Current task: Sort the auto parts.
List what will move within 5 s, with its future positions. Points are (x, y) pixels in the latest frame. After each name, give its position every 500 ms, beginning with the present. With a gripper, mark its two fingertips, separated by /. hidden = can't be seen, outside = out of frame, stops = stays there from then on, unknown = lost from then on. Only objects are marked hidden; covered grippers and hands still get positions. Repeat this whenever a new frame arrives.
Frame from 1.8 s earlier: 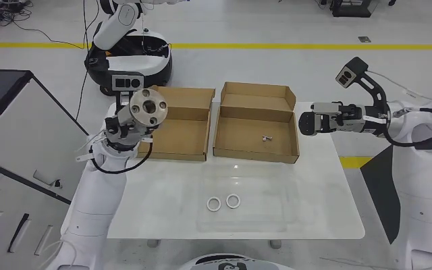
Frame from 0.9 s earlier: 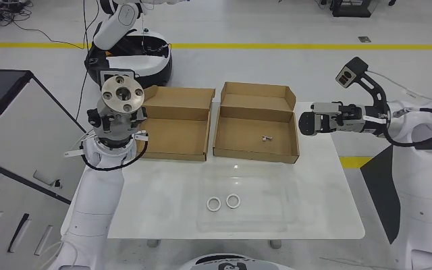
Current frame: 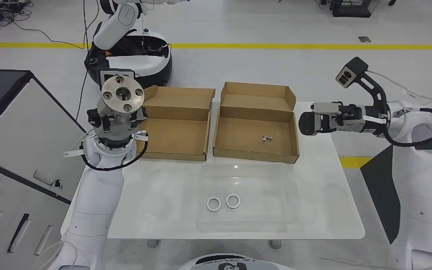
metal flange: (123, 94) (169, 103) (178, 108) (183, 109) (186, 112) (186, 120) (186, 127) (187, 131) (186, 135) stops
robot's left gripper: (133, 94)/(117, 95) (174, 104)/(164, 102) (184, 110)/(180, 107) (185, 112)/(184, 110) (187, 114)/(191, 112) (179, 119)/(184, 118) (181, 126)/(187, 126) (181, 132)/(187, 131) (182, 133)/(187, 133) (180, 136)/(189, 135) (167, 134)/(200, 129)

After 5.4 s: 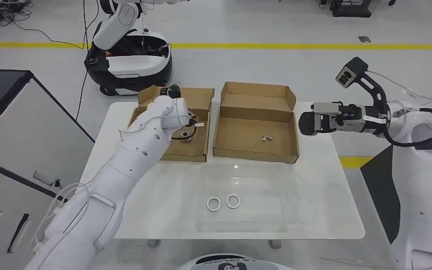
robot's left gripper: (165, 126)/(200, 121) (168, 128)/(204, 125) (180, 124)/(216, 131) (204, 137)/(236, 162) (206, 139)/(239, 166) (222, 151)/(249, 185) (234, 164)/(254, 205) (232, 174)/(247, 216) (231, 178)/(245, 218) (226, 181)/(240, 219) (226, 186)/(236, 210)

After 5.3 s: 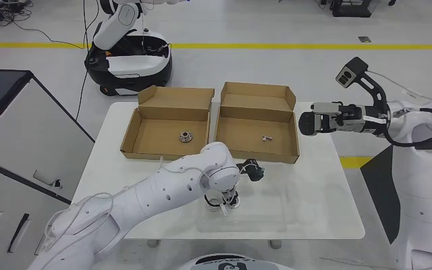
white ring: (233, 201) (234, 201) (234, 200) (234, 200) (235, 200) (239, 199) (251, 195) (246, 185) (239, 176) (237, 167) (232, 140)
robot's left gripper: (224, 185)/(234, 209) (227, 189)/(234, 206) (229, 188)/(236, 203) (230, 190)/(235, 202) (229, 191)/(235, 203) (236, 194)/(236, 195) (247, 187)/(247, 188) (251, 182)/(252, 183) (238, 173)/(238, 173) (236, 168)/(236, 169) (240, 130)/(240, 131)

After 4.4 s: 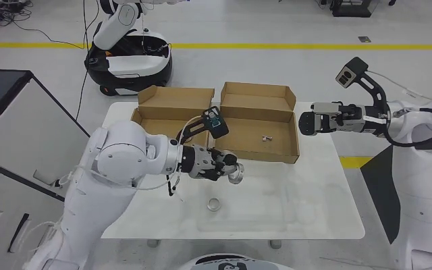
white ring: (236, 173) (240, 143) (201, 128) (163, 118) (126, 109) (143, 106) (158, 106) (132, 107) (164, 110) (141, 105) (160, 105)
robot's left gripper: (236, 168)/(236, 169) (241, 138)/(242, 139) (215, 120)/(214, 121) (202, 118)/(202, 119) (149, 102)/(147, 103) (161, 99)/(160, 100) (173, 98)/(172, 99) (147, 99)/(146, 100) (184, 107)/(183, 107) (159, 99)/(157, 99) (179, 100)/(178, 100)

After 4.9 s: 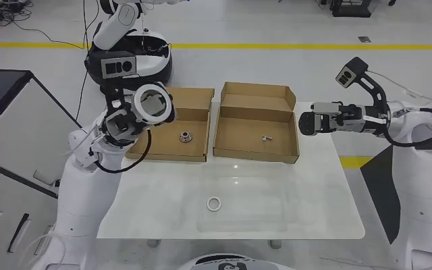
white ring: (152, 104) (190, 108) (186, 111) (187, 117) (184, 119) (177, 122) (172, 128) (170, 132) stops
robot's left gripper: (170, 99)/(169, 100) (199, 107)/(198, 107) (190, 111)/(190, 111) (188, 115)/(188, 115) (180, 120)/(181, 120) (176, 124)/(176, 124) (165, 131)/(165, 131) (164, 135)/(164, 134) (158, 138)/(172, 133) (149, 130)/(181, 118) (153, 127)/(187, 116)

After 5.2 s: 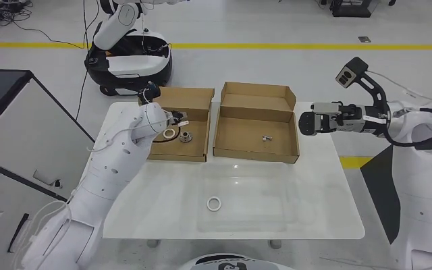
robot's left gripper: (154, 126)/(188, 115) (175, 125)/(211, 133) (188, 129)/(220, 148) (203, 142)/(226, 175) (211, 152)/(226, 190) (214, 163)/(223, 203) (216, 171)/(221, 212) (217, 177)/(220, 218) (216, 181)/(218, 213) (212, 185)/(215, 210) (215, 190)/(216, 209)

